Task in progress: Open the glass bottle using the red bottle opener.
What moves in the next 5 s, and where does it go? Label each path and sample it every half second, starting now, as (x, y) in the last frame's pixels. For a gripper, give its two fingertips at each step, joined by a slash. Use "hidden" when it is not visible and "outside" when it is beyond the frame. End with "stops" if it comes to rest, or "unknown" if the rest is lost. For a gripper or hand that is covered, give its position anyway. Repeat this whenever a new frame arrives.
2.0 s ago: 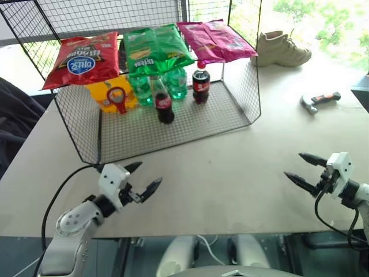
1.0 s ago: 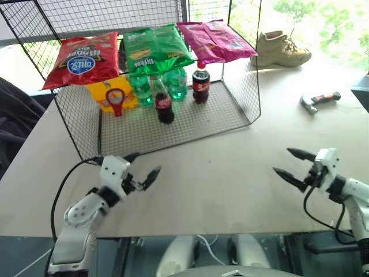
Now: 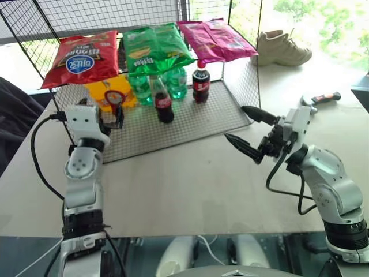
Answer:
red bottle opener: (114, 101) (112, 101) (112, 102) (114, 103) (133, 108) (176, 116) (202, 121) (203, 120) (211, 119) (252, 107) (265, 100)
left gripper: (85, 98)/(121, 103) (99, 96)/(116, 99) (109, 97)/(115, 97) (110, 98)/(114, 99) (129, 102)/(133, 103) (172, 110)/(176, 111) (199, 116)/(203, 116) (200, 114)/(203, 115) (193, 117)/(201, 120) (168, 114)/(188, 123) (149, 103)/(174, 112)
right gripper: (240, 107)/(224, 134) (241, 107)/(224, 133) (242, 106)/(224, 133) (242, 107)/(225, 133) (234, 114)/(218, 138) (215, 131)/(201, 148) (202, 139)/(191, 151) (201, 139)/(197, 143) (209, 138)/(206, 140) (245, 123)/(242, 124) (257, 114)/(254, 116)

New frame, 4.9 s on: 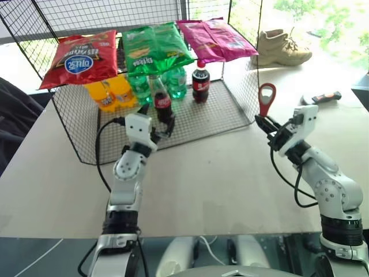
glass cola bottle: (162, 100) (162, 100) (167, 105) (183, 116) (199, 127) (204, 136) (206, 139) (208, 143) stops
red bottle cap: (153, 75) (153, 75) (159, 79) (176, 88) (194, 98) (201, 108) (205, 114) (210, 120) stops
left gripper: (149, 104)/(175, 115) (150, 97)/(171, 102) (159, 99)/(176, 103) (179, 109)/(195, 119) (198, 120)/(215, 134) (203, 123)/(221, 139) (205, 121)/(224, 140) (206, 118)/(227, 140) (209, 117)/(228, 137) (209, 118)/(227, 135) (212, 118)/(228, 130)

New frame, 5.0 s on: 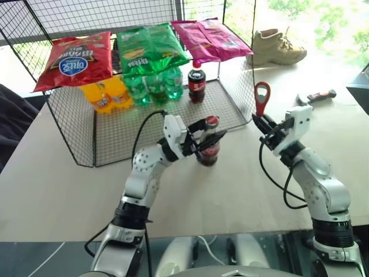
red bottle opener: (262, 99) (243, 108) (223, 117) (215, 121) (217, 122) (215, 122) (214, 121) (217, 120) (219, 119) (222, 118) (230, 109)
right gripper: (255, 113)/(252, 115) (243, 114)/(240, 118) (231, 116)/(228, 121) (226, 116)/(224, 121) (227, 117)/(225, 123) (225, 117)/(223, 123) (225, 114)/(223, 120) (226, 111)/(225, 117) (229, 109)/(228, 116) (231, 108)/(231, 114) (241, 96)/(240, 103)

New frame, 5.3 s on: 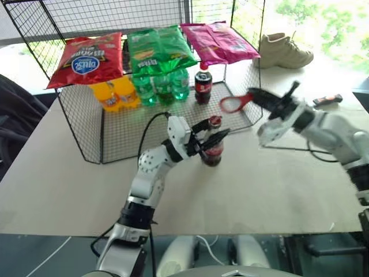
red bottle opener: (236, 102) (237, 102) (223, 117) (218, 122) (217, 122) (220, 120) (222, 119) (228, 108) (236, 93) (243, 87) (248, 88)
red bottle cap: (216, 120) (214, 120) (213, 121) (211, 121) (209, 121) (212, 120) (216, 120) (214, 121) (202, 121) (193, 120) (195, 118)
left gripper: (214, 118)/(231, 129) (212, 118)/(229, 129) (212, 118)/(228, 129) (210, 119)/(225, 130) (208, 119)/(224, 129) (211, 119)/(226, 129) (213, 118)/(229, 129) (215, 117)/(231, 129) (218, 117)/(231, 129) (220, 117)/(231, 129) (215, 121)/(229, 136)
right gripper: (248, 88)/(247, 95) (248, 89)/(247, 96) (234, 107)/(233, 114) (228, 115)/(226, 121) (227, 113)/(225, 119) (229, 109)/(228, 116) (232, 107)/(231, 114) (240, 94)/(239, 100) (250, 77)/(248, 84) (257, 73)/(255, 80) (261, 80)/(258, 87)

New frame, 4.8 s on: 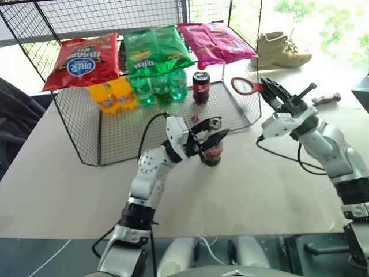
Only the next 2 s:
red bottle opener: (248, 87) (249, 89) (252, 107) (251, 137) (250, 156)
left gripper: (219, 117)/(229, 129) (210, 126)/(229, 147) (205, 135)/(222, 158) (195, 148)/(209, 171) (183, 155)/(198, 176)
right gripper: (261, 78)/(258, 85) (262, 82)/(259, 89) (262, 106)/(258, 111) (257, 143)/(253, 146) (253, 164)/(249, 167)

